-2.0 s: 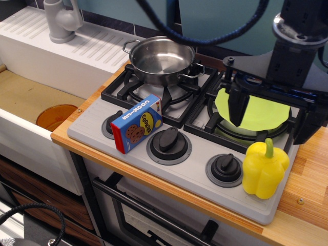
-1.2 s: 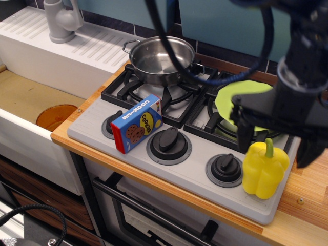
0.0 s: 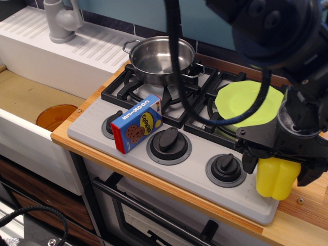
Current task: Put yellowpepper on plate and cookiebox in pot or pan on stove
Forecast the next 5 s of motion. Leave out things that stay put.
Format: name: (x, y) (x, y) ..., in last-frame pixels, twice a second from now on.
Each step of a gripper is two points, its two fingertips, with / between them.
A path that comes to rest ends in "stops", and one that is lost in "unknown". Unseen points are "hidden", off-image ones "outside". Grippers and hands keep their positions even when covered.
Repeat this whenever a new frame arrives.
yellow bell pepper: (278, 171) (277, 175) (295, 153) (290, 110) (285, 68) (272, 71) (263, 80) (269, 83) stops
black robot gripper: (249, 173)/(301, 186) (247, 176)/(298, 188) (261, 153)/(315, 168) (260, 114)/(309, 127) (259, 74)/(303, 85) (247, 80)/(291, 90) (237, 93)/(281, 104) (248, 101)/(296, 112) (244, 97)/(294, 110) (235, 94)/(285, 107) (217, 78)/(268, 94)

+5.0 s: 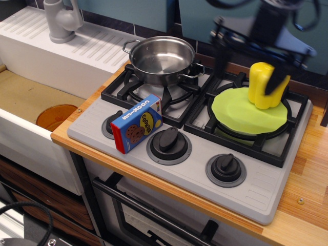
blue cookie box: (137, 124) (137, 124) (137, 124) (137, 124) (137, 124) (139, 121) (142, 115) (144, 65) (158, 26) (170, 37) (154, 54)
black robot gripper: (217, 78)/(268, 94) (163, 65)/(208, 80) (120, 63)/(162, 77) (118, 85)/(158, 100) (123, 101)/(161, 113) (128, 104)/(160, 114) (139, 105)/(158, 111) (141, 55)/(162, 63) (157, 19)/(177, 25) (168, 29)/(187, 35) (164, 28)/(198, 38)

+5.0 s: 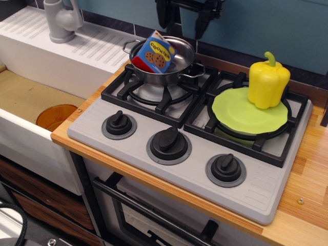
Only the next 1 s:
black robot gripper: (164, 28)/(198, 38) (180, 30)/(219, 44) (200, 32)/(246, 48)

